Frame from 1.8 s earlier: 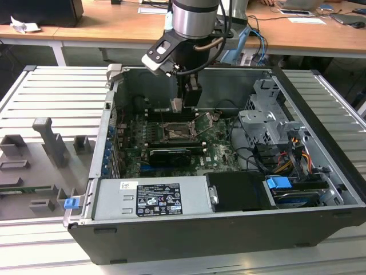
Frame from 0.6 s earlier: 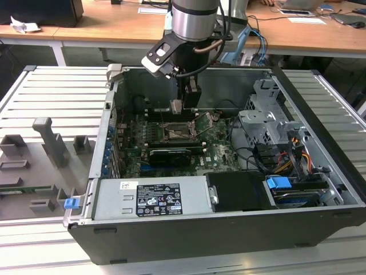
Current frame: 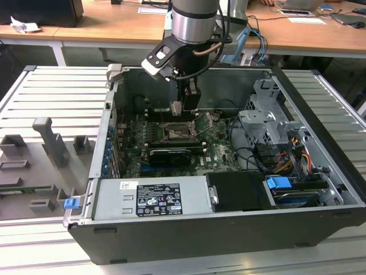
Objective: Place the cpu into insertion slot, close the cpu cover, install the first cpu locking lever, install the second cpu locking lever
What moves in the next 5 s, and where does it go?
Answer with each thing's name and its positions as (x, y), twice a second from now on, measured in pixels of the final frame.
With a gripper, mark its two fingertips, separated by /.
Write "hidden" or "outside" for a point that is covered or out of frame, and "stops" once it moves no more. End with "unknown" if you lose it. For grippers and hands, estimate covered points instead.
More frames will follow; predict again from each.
silver square CPU: (181, 108) (181, 111) (180, 114) (180, 117) (180, 119) (180, 120) (180, 121) (180, 122) stops
gripper: (186, 118)/(182, 105) (185, 120)/(183, 107) (185, 124)/(182, 111) (184, 128)/(182, 115) (184, 129)/(182, 116) (184, 130)/(182, 117) (184, 132)/(182, 119) stops

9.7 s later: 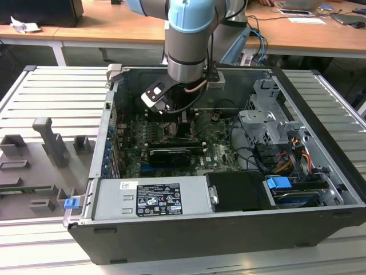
gripper: (181, 140)/(179, 127) (180, 141)/(179, 128) (180, 141)/(179, 129) (181, 142)/(179, 128) (181, 142)/(179, 127) (181, 141)/(180, 127) (181, 141)/(180, 127) (181, 140)/(180, 125) (182, 138)/(180, 123) (181, 135)/(180, 128) (181, 132)/(181, 131)

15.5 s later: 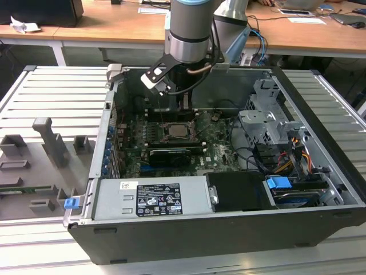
gripper: (181, 121)/(181, 121) (182, 118)/(182, 118) (186, 116)/(186, 116) (187, 113)/(187, 113) (187, 111)/(187, 111) (188, 110)/(188, 110) (188, 110)/(188, 110) (189, 110)/(189, 110) (190, 110)/(190, 110) (194, 110)/(194, 109) (199, 109)/(199, 109)

